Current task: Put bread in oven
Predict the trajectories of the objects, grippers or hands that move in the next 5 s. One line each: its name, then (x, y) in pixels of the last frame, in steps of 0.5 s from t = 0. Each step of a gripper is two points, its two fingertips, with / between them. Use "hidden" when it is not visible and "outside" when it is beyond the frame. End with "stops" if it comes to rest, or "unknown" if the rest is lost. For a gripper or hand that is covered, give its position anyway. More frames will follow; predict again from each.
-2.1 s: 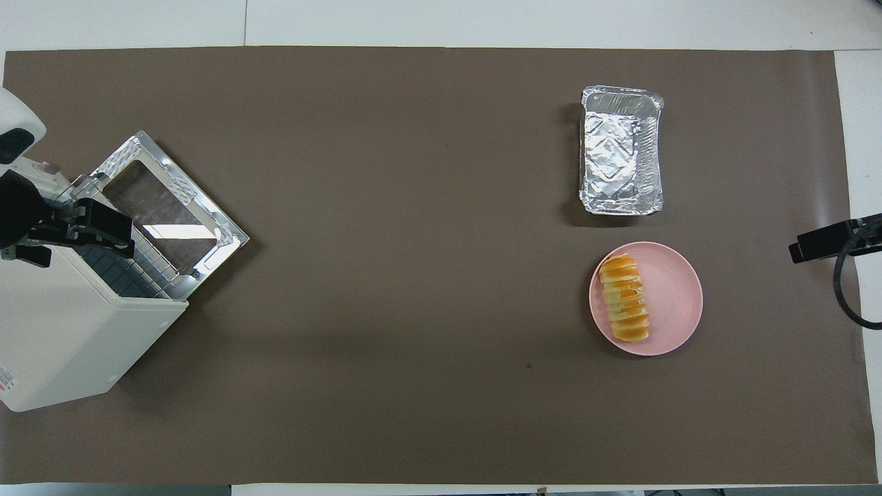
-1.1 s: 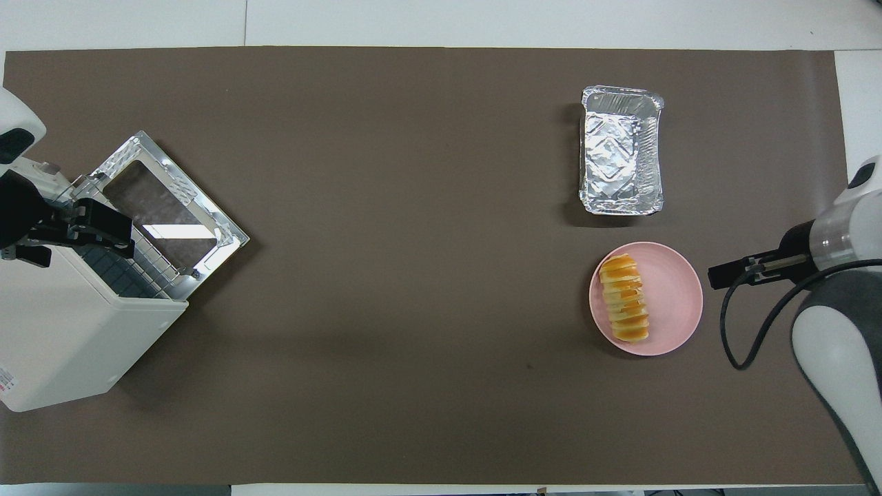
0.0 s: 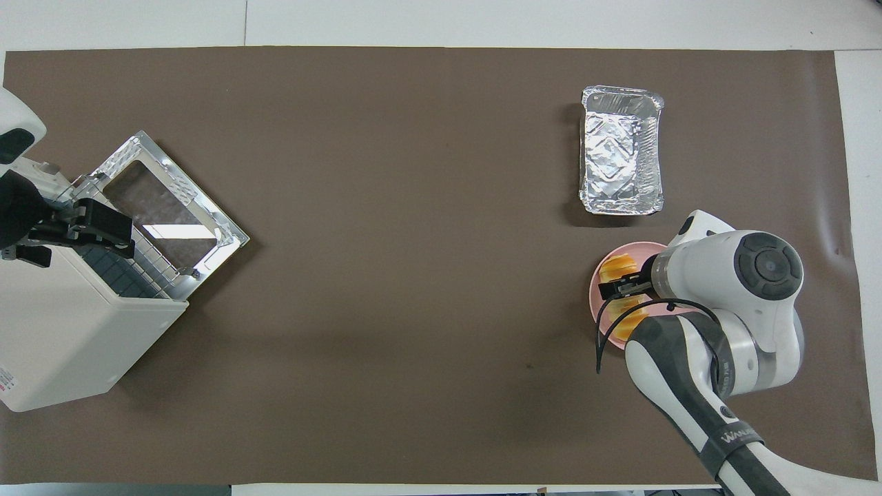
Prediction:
golden ridged bread: (624, 298) (624, 297) (626, 294) (634, 276) (652, 186) (628, 152) (611, 147) stops
robot's right gripper: (658, 274)/(610, 287) (646, 280)/(605, 292) (630, 281)/(616, 285) (648, 248)/(641, 250) (659, 164)/(651, 166) (631, 139)/(625, 140) (622, 134)/(613, 135) (652, 129)/(607, 134) (686, 126)/(636, 132) (672, 143)/(630, 148) (647, 145)/(643, 146)

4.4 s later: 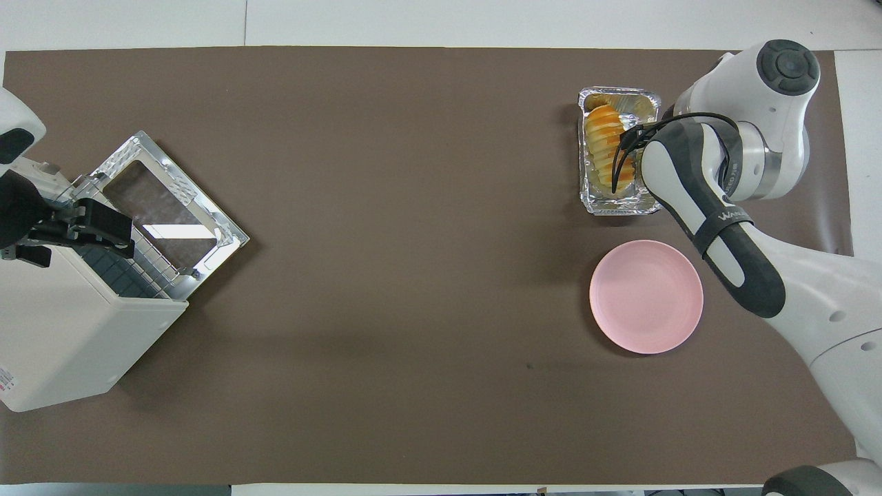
golden ridged bread: (608, 147) (606, 148) (605, 149) (547, 158) (452, 180) (406, 207) (411, 215) stops
aluminium foil tray: (619, 152) (616, 151) (613, 150) (552, 159) (455, 182) (408, 212) (413, 221) stops
robot's left gripper: (125, 247)/(46, 256) (125, 247)/(46, 256) (125, 247)/(46, 256) (125, 247)/(46, 256) (125, 247)/(46, 256) (125, 247)/(46, 256) (122, 262)/(41, 270) (88, 284)/outside (130, 248)/(44, 259) (368, 196)/(300, 204) (473, 196)/(420, 202)
robot's right gripper: (675, 141)/(629, 147) (650, 145)/(639, 146) (648, 145)/(648, 145) (606, 135)/(605, 135) (475, 176)/(475, 176) (441, 207)/(440, 207) (452, 213)/(449, 213) (481, 208)/(442, 201) (571, 166)/(522, 149) (707, 160)/(653, 153) (810, 183)/(746, 195)

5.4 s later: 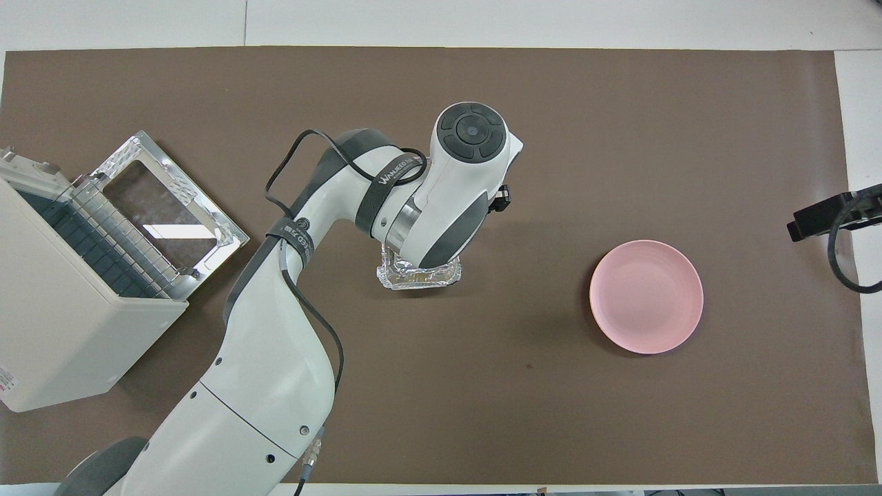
golden ridged bread: (413, 216) (412, 220) (411, 224) (322, 223) (219, 221) (121, 220) (109, 235) (95, 228) (92, 243) stops
aluminium foil tray: (416, 223) (414, 227) (411, 231) (321, 229) (216, 227) (116, 225) (113, 234) (91, 226) (87, 233) stops
robot's left gripper: (479, 209)/(440, 214) (458, 220)/(441, 222) (445, 223)/(444, 223) (349, 175)/(348, 175) (195, 160)/(194, 160) (156, 200)/(155, 200) (142, 211)/(141, 211) (126, 201)/(125, 202) (124, 221)/(123, 222) (115, 226)/(112, 227) (127, 199)/(76, 220)
robot's right gripper: (871, 216)/(796, 231) outside/(813, 237) outside/(815, 231) stops

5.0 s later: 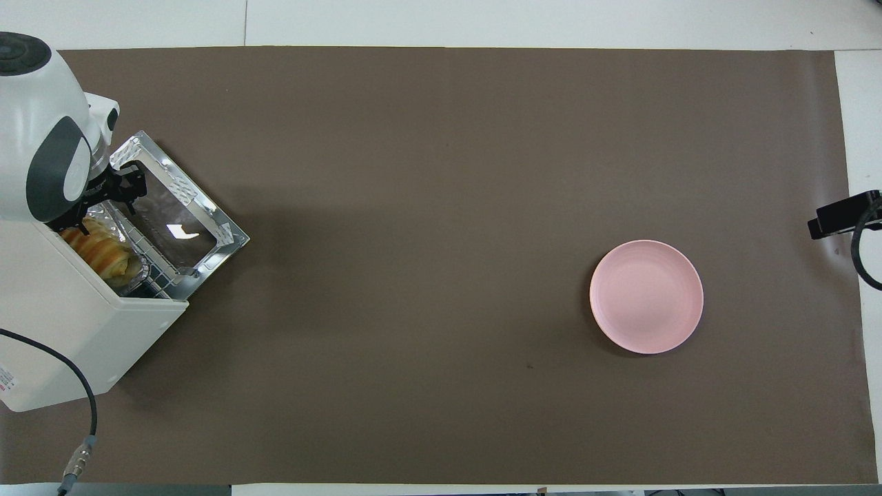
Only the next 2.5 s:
robot's left gripper: (126, 197)/(74, 219) (128, 143)/(62, 173) (126, 198)/(48, 206) (109, 220)/(29, 227) (131, 243)/(56, 251) (135, 244)/(61, 250)

